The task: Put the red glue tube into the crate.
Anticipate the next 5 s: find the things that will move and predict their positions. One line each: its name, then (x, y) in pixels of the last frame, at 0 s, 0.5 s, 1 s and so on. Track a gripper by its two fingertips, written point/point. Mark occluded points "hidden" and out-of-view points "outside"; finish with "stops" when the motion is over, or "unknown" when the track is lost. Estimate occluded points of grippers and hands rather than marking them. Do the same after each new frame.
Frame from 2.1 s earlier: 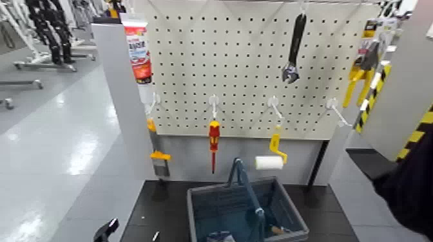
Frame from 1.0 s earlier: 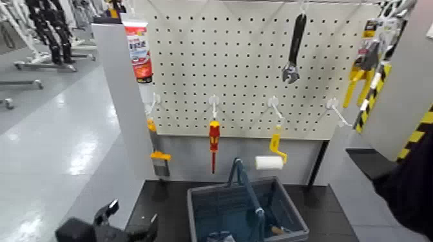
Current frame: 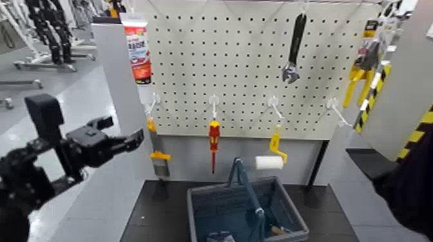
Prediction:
red and white glue tube: (139, 56) (139, 56) (139, 56) (139, 56) (140, 56) (141, 57) (139, 56) (140, 45) (151, 36) (179, 50) (201, 76)
robot's left gripper: (113, 120)/(142, 132) (110, 87)/(136, 99) (110, 65)/(132, 77) (125, 57)/(141, 70) (145, 58)/(155, 69) (155, 60)/(157, 62) (154, 60)/(154, 60) (155, 50)/(156, 50) (167, 39)/(168, 40) (192, 46)/(193, 47) (226, 81)/(226, 81)

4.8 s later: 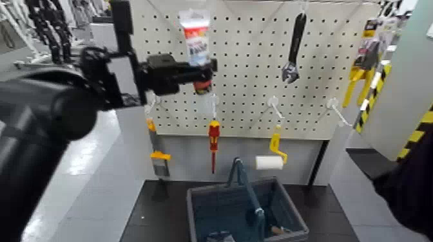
red and white glue tube: (199, 61) (205, 98) (212, 134) (218, 171) (213, 185) (209, 199) (205, 213) (203, 219) stops
robot's left gripper: (217, 67)/(217, 67) (235, 102)/(236, 102) (237, 138)/(238, 138) (232, 171)/(232, 171) (225, 193)/(225, 193) (220, 202)/(221, 202) (213, 199)/(219, 204) (204, 192)/(217, 205) (203, 180)/(219, 197) (179, 163)/(206, 183) (130, 194)/(171, 207)

